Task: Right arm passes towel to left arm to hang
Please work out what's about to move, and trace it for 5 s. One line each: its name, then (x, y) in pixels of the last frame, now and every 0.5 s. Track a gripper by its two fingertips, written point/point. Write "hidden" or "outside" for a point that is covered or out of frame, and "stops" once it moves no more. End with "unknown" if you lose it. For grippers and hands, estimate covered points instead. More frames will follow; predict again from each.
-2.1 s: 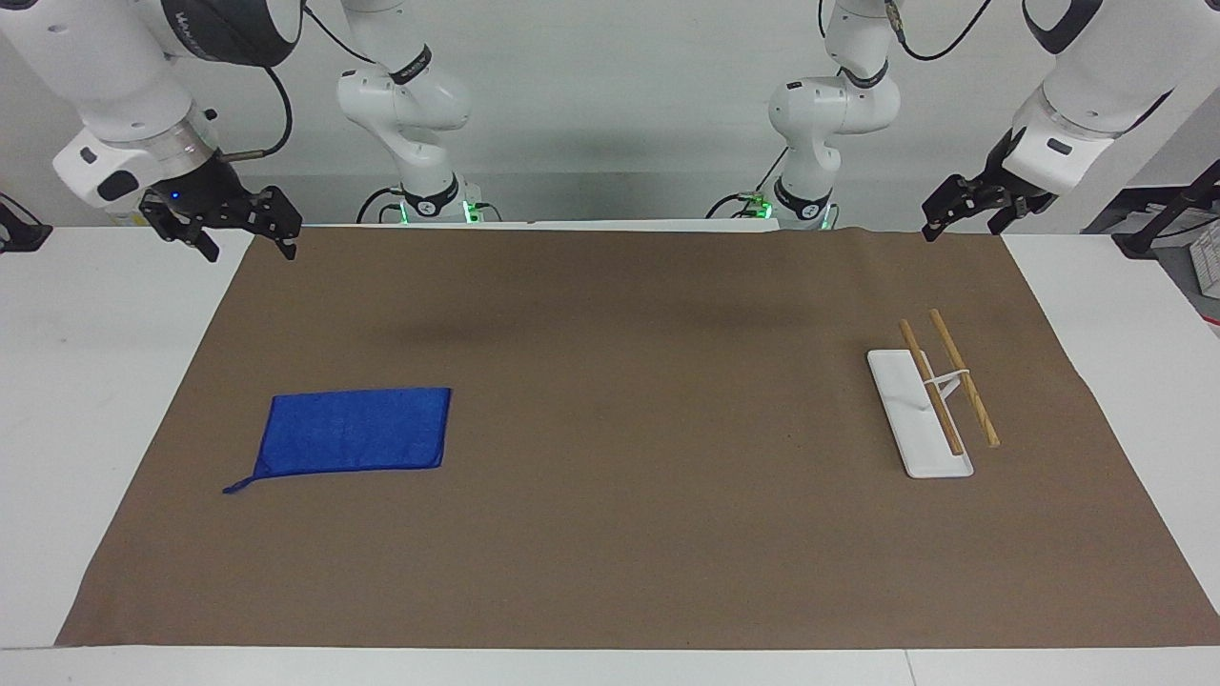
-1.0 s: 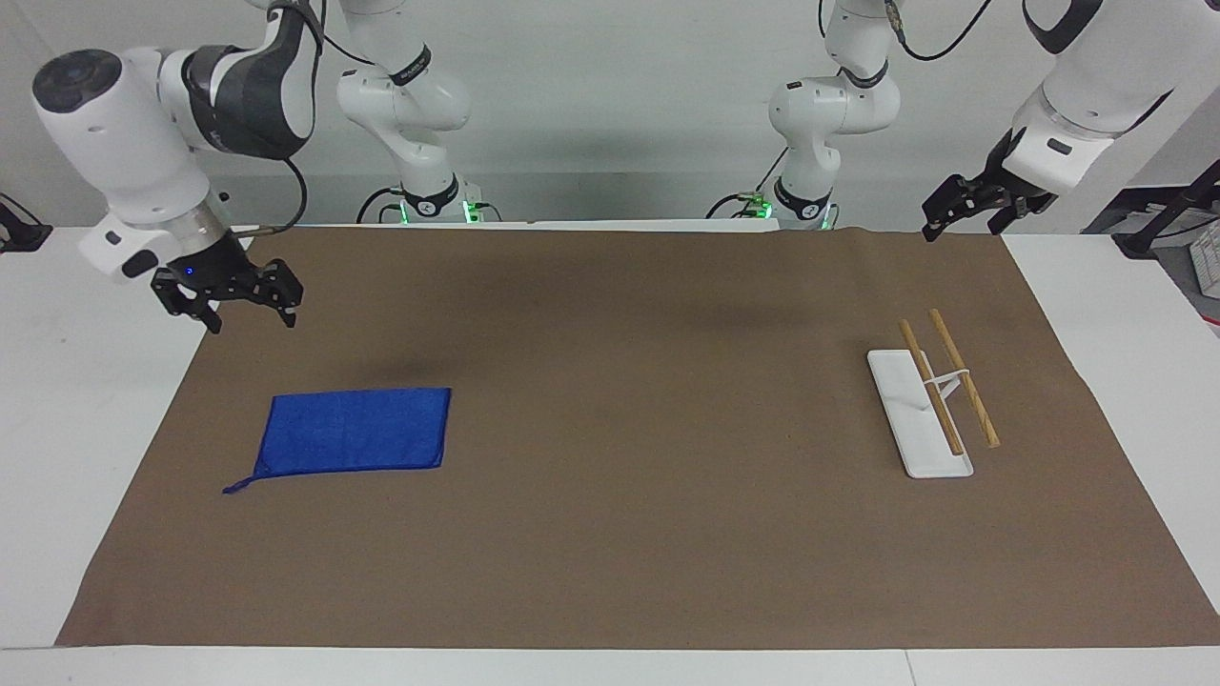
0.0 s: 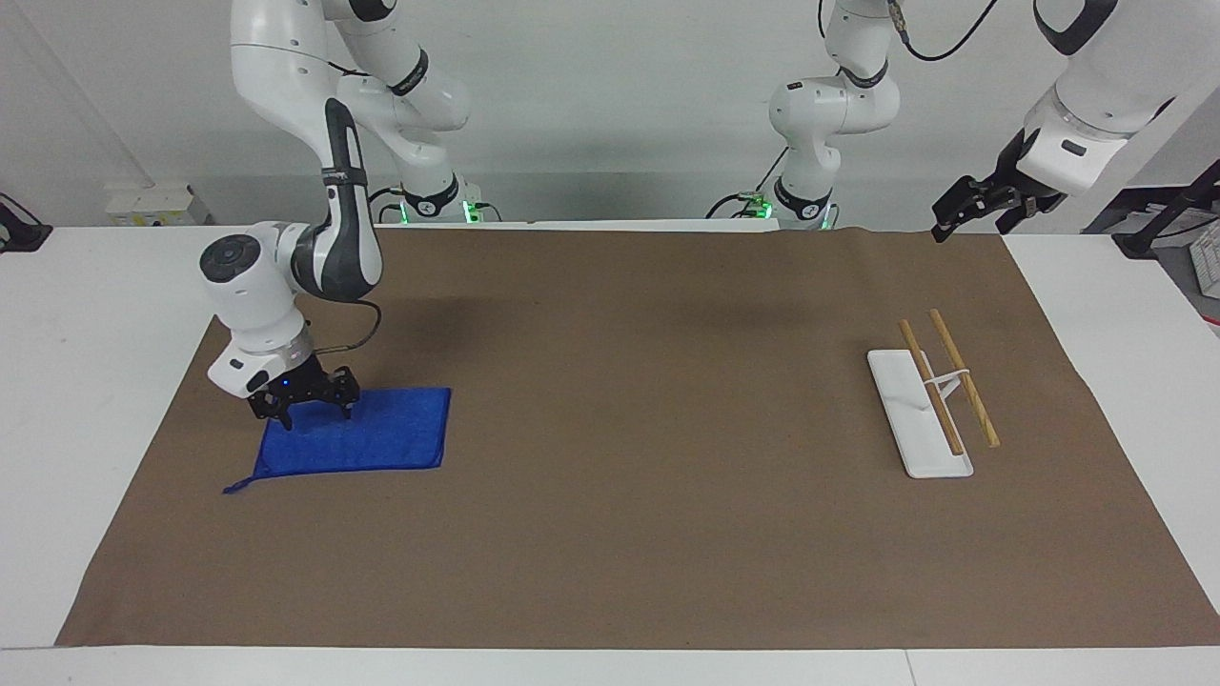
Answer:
blue towel: (355, 431) (354, 431) (348, 432) (386, 417) (473, 385) (621, 344) (703, 315) (709, 303) (710, 303) (711, 305) (718, 310)
robot's left gripper: (940, 235)/(1000, 227) (948, 240)/(1001, 223) (912, 254)/(948, 226) (890, 292)/(885, 249) (839, 312)/(816, 266) (760, 316)/(743, 272) (736, 322)/(718, 280) (750, 328)/(730, 287) (761, 332)/(741, 296) (755, 334)/(742, 311) (759, 330)/(759, 329)
robot's right gripper: (288, 422)/(343, 412) (295, 429)/(343, 419) (320, 427)/(324, 426) (346, 405)/(348, 405) (472, 355)/(474, 355) (612, 312)/(613, 313) (693, 285)/(694, 286) (702, 278)/(703, 278) stops

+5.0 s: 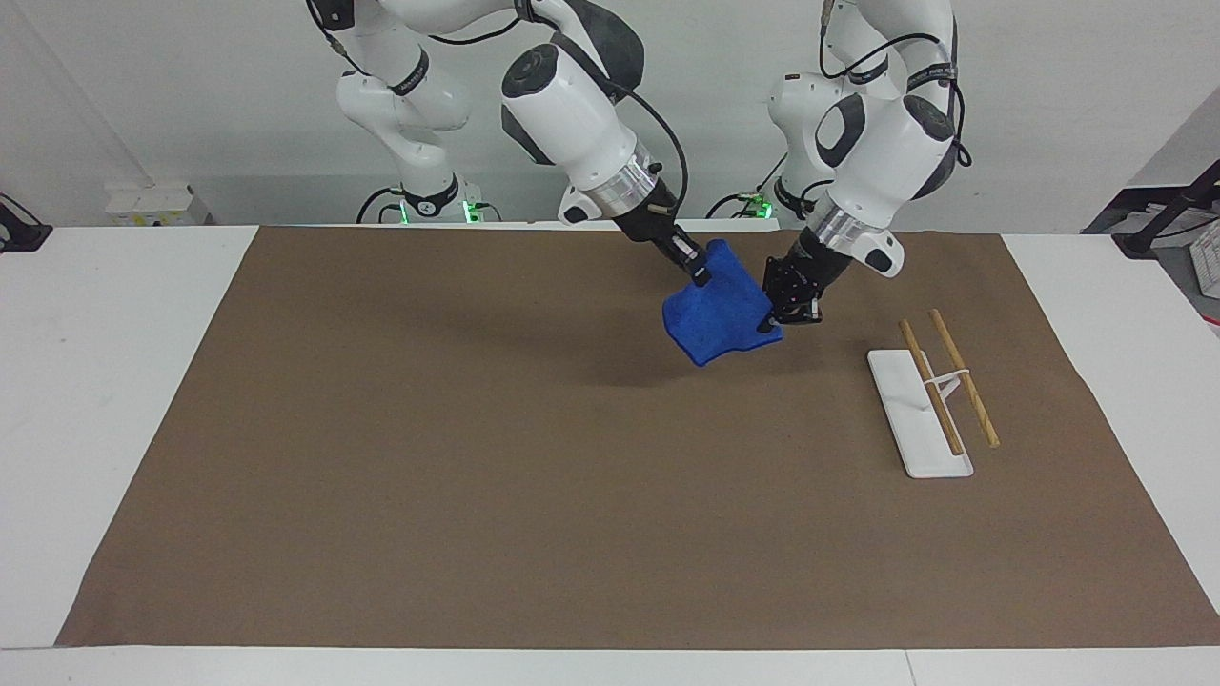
blue towel: (719, 311) (725, 319) (776, 371) (823, 374) (915, 389) (960, 403) (969, 406) (967, 410) (956, 415) (952, 417) (945, 423)
robot's left gripper: (763, 331)/(762, 331) (770, 335)/(769, 334) (778, 342)/(777, 341) (868, 362)/(868, 362) (970, 373)/(970, 372) (1022, 386)/(1022, 386) (1046, 384)/(1046, 384) (1038, 382)/(1038, 381) (1003, 364)/(1003, 363) (1003, 361)/(1004, 353) (1049, 342)/(1058, 315)
robot's right gripper: (702, 277)/(703, 278) (697, 275)/(706, 282) (659, 272)/(701, 288) (498, 334)/(558, 330) (304, 325)/(372, 325) (260, 296)/(330, 296) stops

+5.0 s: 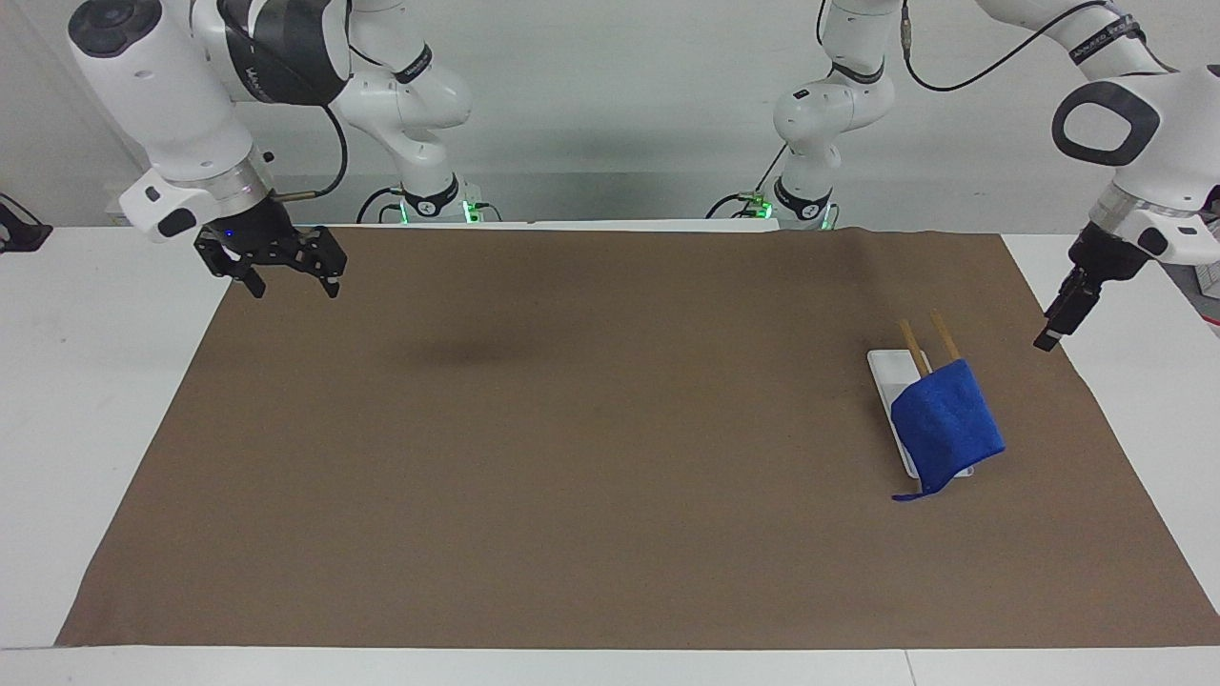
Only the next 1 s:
robot's left gripper: (1046, 345)/(1054, 318) (984, 265)/(1025, 243) (932, 223)/(992, 213)

